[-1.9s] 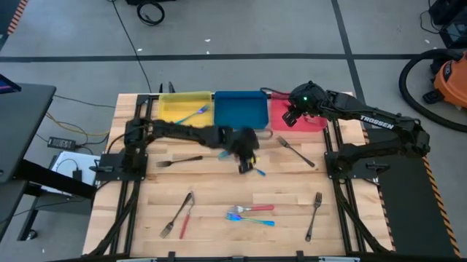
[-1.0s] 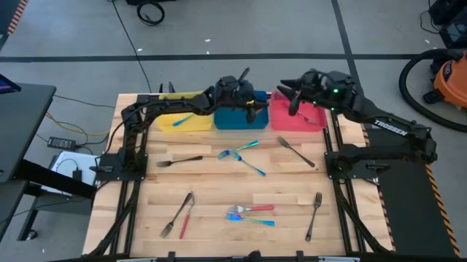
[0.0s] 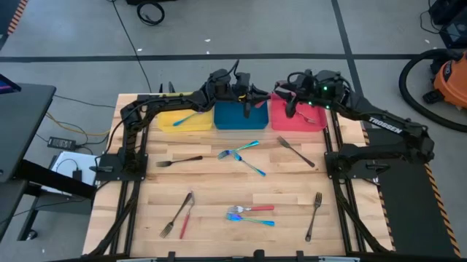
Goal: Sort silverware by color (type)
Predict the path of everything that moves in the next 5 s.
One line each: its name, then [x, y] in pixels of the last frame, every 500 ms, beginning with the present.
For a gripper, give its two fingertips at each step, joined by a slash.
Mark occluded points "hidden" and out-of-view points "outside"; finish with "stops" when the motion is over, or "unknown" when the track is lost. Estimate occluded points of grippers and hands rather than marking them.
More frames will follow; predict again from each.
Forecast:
red-handled fork: [269, 95] [270, 94] [270, 94] [275, 96] [288, 103] [295, 109] [295, 113] stops
robot's left gripper: [270, 95]/[270, 96] [270, 96]/[270, 97] [270, 96]/[270, 98] [264, 89]/[264, 94] [245, 103]/[245, 108] [233, 115]/[234, 120] [235, 114]/[235, 119] [236, 114]/[236, 119] [230, 122]/[230, 128] [214, 142]/[213, 147] [199, 167]/[200, 172]
robot's right gripper: [275, 92]/[278, 86] [271, 90]/[273, 85] [270, 90]/[270, 89] [278, 87]/[279, 87] [286, 94]/[286, 94] [288, 105]/[288, 105] [288, 112]/[289, 111] [291, 110]/[294, 107] [282, 118]/[284, 115] [285, 136]/[287, 132] [284, 141]/[285, 136]

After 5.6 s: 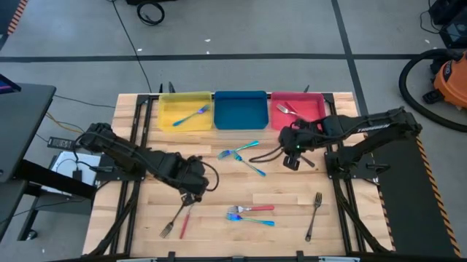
black fork: [176, 215] [176, 215] [176, 215] [176, 215] [176, 215] [176, 215] [176, 215] [176, 215] [179, 196] [186, 147] [191, 104]
robot's left gripper: [188, 177]/[190, 183] [184, 174]/[187, 180] [181, 195]/[185, 199] [180, 206]/[185, 210] [177, 215]/[182, 218] [175, 213]/[180, 216] [174, 216]/[179, 219] [177, 217]/[177, 217] [178, 208]/[178, 208] [187, 158]/[187, 158] [188, 103]/[189, 103]
robot's right gripper: [282, 150]/[284, 145] [284, 156]/[286, 150] [282, 151]/[283, 146] [282, 155]/[283, 150] [283, 157]/[284, 152] [283, 157]/[284, 152] [283, 159]/[284, 153] [283, 162]/[284, 156] [282, 159]/[283, 153] [277, 150]/[278, 144] [278, 132]/[279, 127]

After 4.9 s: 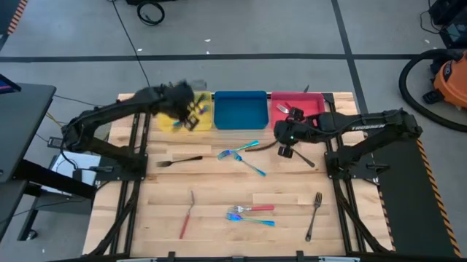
black fork: [192, 108] [189, 87] [195, 75] [203, 72] [210, 73] [217, 73] [225, 83] [235, 99] [239, 108] [240, 111] [240, 113]
robot's left gripper: [188, 115]/[189, 115] [180, 87]/[180, 87] [192, 78]/[193, 78] [199, 66]/[199, 66] [208, 66]/[208, 66] [215, 71]/[215, 71] [233, 79]/[233, 79] [239, 103]/[239, 103] [236, 107]/[236, 109] [235, 106]/[235, 109] [225, 113]/[225, 116]
robot's right gripper: [277, 135]/[279, 129] [279, 125]/[281, 120] [281, 112]/[284, 108] [285, 94]/[289, 90] [284, 88]/[288, 84] [283, 88]/[287, 83] [283, 86]/[287, 82] [283, 88]/[287, 83] [284, 91]/[287, 87] [283, 92]/[286, 88] [277, 104]/[280, 100]

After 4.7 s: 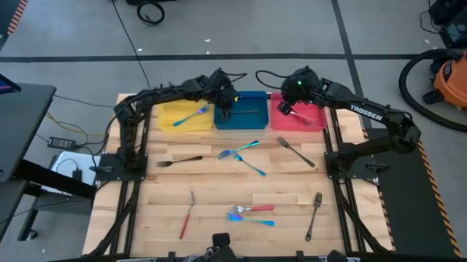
robot's left gripper: [233, 105]/[233, 108] [220, 123]/[221, 126] [225, 141]/[225, 143] [223, 150]/[224, 153] [226, 149]/[227, 152] [229, 154]/[230, 157] [231, 154]/[232, 157] [230, 155]/[231, 157] [230, 156]/[230, 156] [222, 146]/[223, 150] [226, 151]/[228, 156]
robot's right gripper: [281, 94]/[284, 90] [272, 113]/[274, 109] [268, 127]/[269, 123] [267, 132]/[268, 127] stops

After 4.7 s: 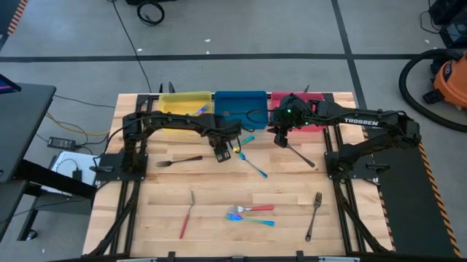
iridescent blue fork: [235, 146] [232, 144] [230, 143] [230, 143] [229, 143] [228, 143] [214, 123] [200, 103] [192, 100] [189, 108] [188, 109]
robot's left gripper: [220, 144]/[222, 150] [225, 150]/[227, 156] [220, 142]/[223, 149] [219, 144]/[221, 150] [216, 141]/[218, 147] [214, 143]/[215, 143] [201, 130]/[201, 130] [183, 106]/[183, 106] [170, 106]/[170, 106] [174, 114]/[174, 114] [177, 113]/[177, 113]
robot's right gripper: [267, 132]/[268, 127] [268, 132]/[269, 127] [268, 132]/[269, 127] [268, 132]/[269, 127] [268, 133]/[269, 128] [268, 132]/[269, 128] [269, 133]/[269, 128] [270, 127]/[271, 123] [273, 116]/[275, 112] [278, 110]/[281, 106] [280, 109]/[283, 105]

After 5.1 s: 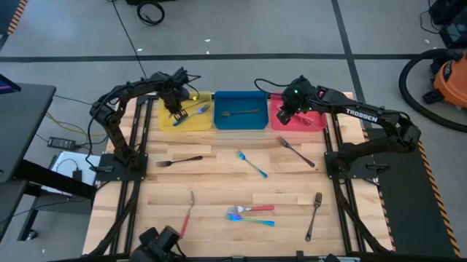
red-handled fork: [251, 209] [251, 209] [251, 209] [251, 209] [251, 209] [251, 209] [251, 208] [253, 204] [254, 200] [259, 183] [265, 161]
robot's left gripper: [176, 112]/[176, 112] [175, 113]/[176, 115] [180, 107]/[182, 110] [185, 114]/[186, 117] [188, 126]/[188, 129] [181, 135]/[182, 138] [183, 137]/[184, 140] [184, 137]/[184, 140] [186, 136]/[186, 140] [194, 132]/[194, 135] [203, 128]/[203, 132]
robot's right gripper: [280, 109]/[283, 105] [280, 109]/[283, 105] [272, 111]/[275, 107] [262, 148]/[262, 143] [253, 181]/[251, 176] [248, 206]/[246, 201] [244, 213]/[242, 204] [245, 214]/[244, 206] [247, 207]/[247, 206] [249, 182]/[249, 182] [265, 141]/[265, 141]

